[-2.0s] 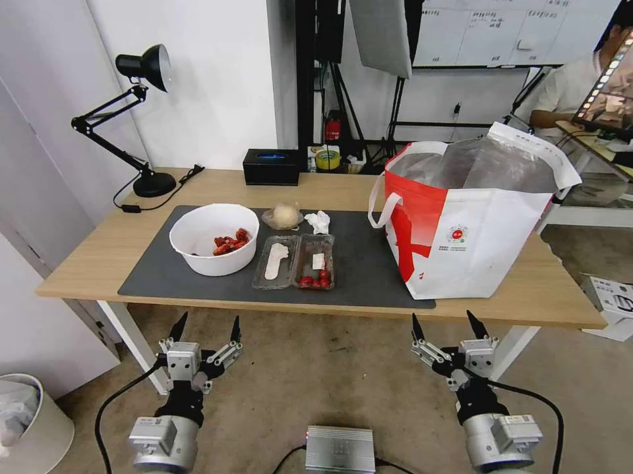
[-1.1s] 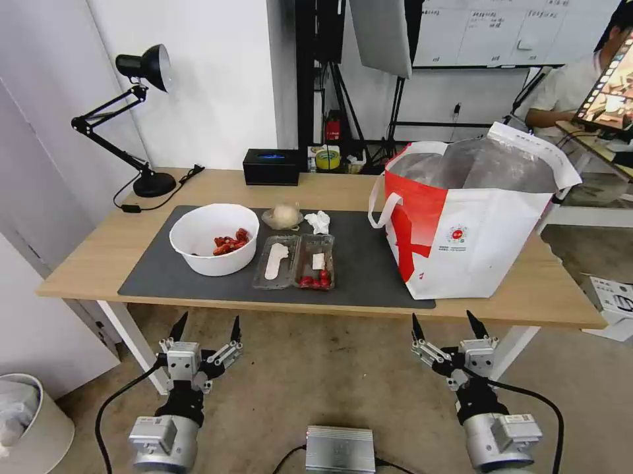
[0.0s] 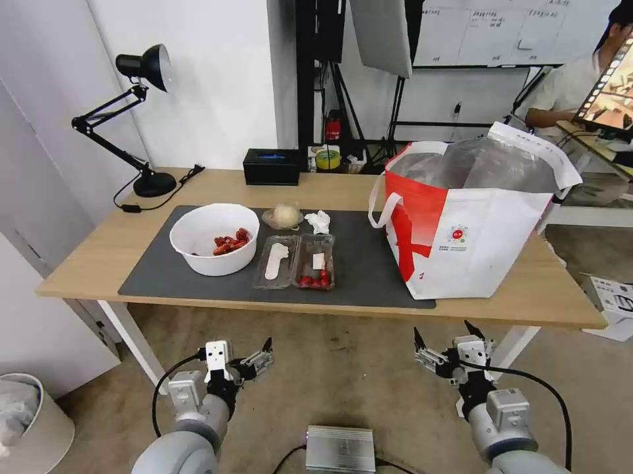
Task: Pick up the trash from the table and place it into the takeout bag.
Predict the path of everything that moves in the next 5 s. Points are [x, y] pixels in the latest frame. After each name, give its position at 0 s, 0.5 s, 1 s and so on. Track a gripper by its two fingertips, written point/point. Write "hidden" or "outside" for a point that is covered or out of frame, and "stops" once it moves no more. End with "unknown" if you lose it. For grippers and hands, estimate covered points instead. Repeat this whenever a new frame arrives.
robot's left gripper: [227, 344]/[270, 339] [242, 337]/[282, 328] [259, 334]/[293, 318] [273, 328]/[298, 304] [268, 317]/[291, 291] [264, 310]/[284, 282] [270, 300]/[288, 271] [278, 297]/[297, 268] [280, 292]/[299, 263] [273, 288]/[290, 257] [272, 279]/[287, 248]
robot's right gripper: [466, 324]/[416, 330] [457, 319]/[408, 327] [448, 322]/[401, 330] [442, 324]/[395, 332] [434, 327]/[388, 336] [429, 329]/[383, 337] [430, 328]/[384, 337] [433, 329]/[387, 337] [435, 329]/[389, 337] [431, 331]/[386, 339] [427, 333]/[382, 341]

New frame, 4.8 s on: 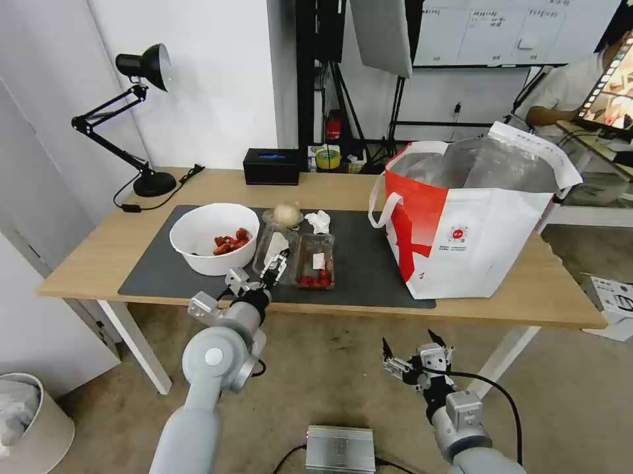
clear plastic clamshell box: [295, 258] [300, 257] [305, 256] [310, 255] [315, 259] stops
robot's left gripper: [272, 282]/[288, 251] [270, 271]/[285, 240] [278, 266]/[296, 237] [286, 265]/[305, 237] [290, 264]/[314, 239] [293, 238]/[323, 246] [317, 248]/[326, 253] [327, 259]/[327, 260] [321, 263]/[321, 263] [316, 262]/[316, 263] [313, 262]/[313, 262]
robot's right gripper: [431, 332]/[385, 340] [426, 333]/[381, 342] [429, 332]/[383, 340] [432, 335]/[386, 343] [436, 334]/[390, 342] [436, 331]/[390, 340] [454, 316]/[406, 322] [454, 310]/[411, 304] [438, 301]/[405, 289] [431, 293]/[401, 279] [426, 287]/[399, 271]

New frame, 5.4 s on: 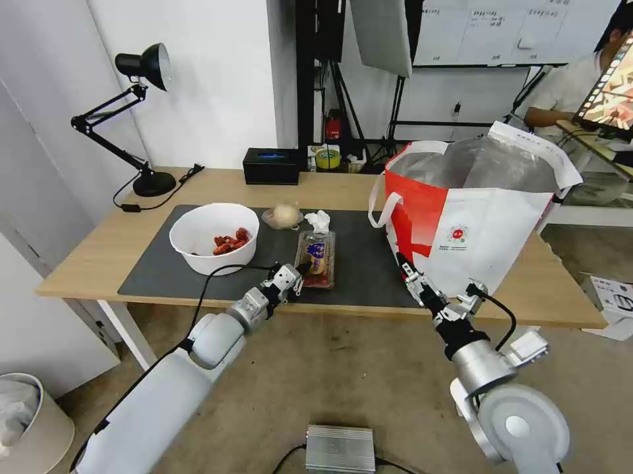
robot's right gripper: [418, 275]/[398, 256] [410, 268]/[392, 247] [393, 263]/[374, 242] [365, 256]/[345, 236] [351, 257]/[328, 238] [341, 259]/[317, 241] [336, 258]/[311, 241] [329, 251]/[303, 234] [326, 259]/[299, 242] [320, 259]/[304, 249] [316, 258]/[314, 257]

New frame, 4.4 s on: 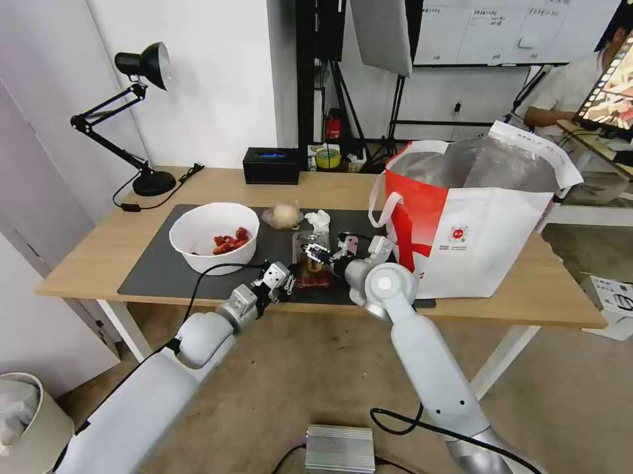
clear plastic clamshell box: [311, 260] [309, 260] [308, 261] [320, 222] [366, 149] [435, 115] [484, 137] [480, 161] [460, 173] hidden hidden
robot's left gripper: [303, 262]/[303, 262] [302, 261]/[302, 261] [288, 259]/[288, 259] [274, 262]/[274, 262] [251, 256]/[268, 265] [237, 256]/[275, 276] [238, 253]/[278, 274] [242, 255]/[282, 276] [246, 254]/[285, 275] [244, 253]/[283, 274] [238, 251]/[279, 272]
robot's right gripper: [321, 258]/[303, 247] [317, 258]/[313, 256] [314, 255]/[314, 255] [324, 221]/[324, 221] [372, 126]/[372, 126] [478, 83]/[478, 83] [507, 118]/[507, 118] [492, 149]/[492, 149] [487, 158]/[476, 154] [498, 156]/[467, 146] [487, 149]/[448, 143]

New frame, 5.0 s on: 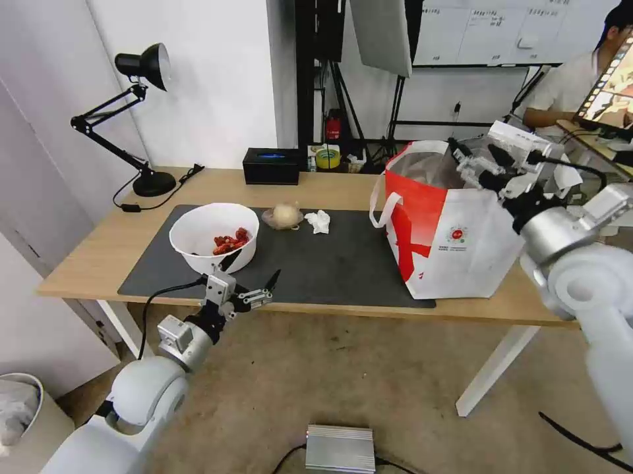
robot's left gripper: [238, 251]/[279, 272] [228, 251]/[270, 271] [220, 255]/[262, 274] [221, 271]/[261, 288] [204, 290]/[245, 306] [202, 291]/[243, 307] [206, 290]/[247, 306] [202, 291]/[243, 307] [204, 295]/[244, 311] [209, 296]/[249, 312] [211, 298]/[251, 314]
robot's right gripper: [487, 149]/[448, 143] [453, 207]/[411, 218] [446, 242]/[403, 254] [436, 280]/[394, 288] [426, 306]/[384, 315] [404, 292]/[364, 303] [369, 259]/[332, 273] [345, 229]/[310, 237] [342, 217]/[308, 222] [347, 218]/[314, 221] [341, 212]/[310, 216]

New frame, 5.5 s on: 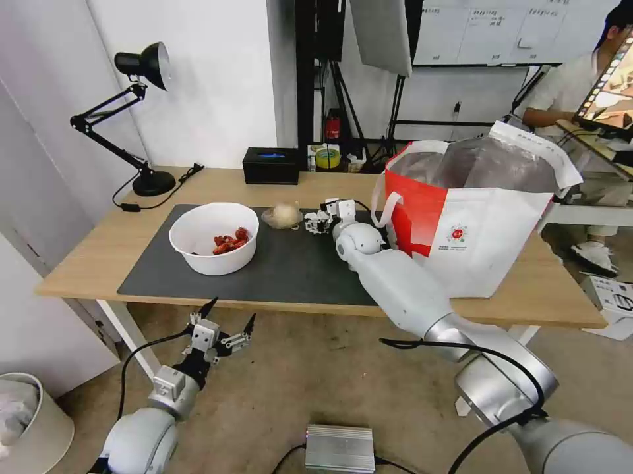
crumpled white tissue: [318, 222] [319, 220] [322, 217] [319, 214] [310, 219] [375, 155] [469, 128] [479, 139] [472, 149] hidden hidden
robot's right gripper: [340, 215]/[309, 220] [334, 220]/[316, 223] [327, 223]/[324, 224] [322, 218]/[322, 218] [310, 232]/[309, 232] [383, 162]/[382, 162] [478, 131]/[478, 131] [475, 161]/[475, 160] [488, 163]/[464, 162] [504, 159]/[458, 157] [454, 149]/[412, 151]

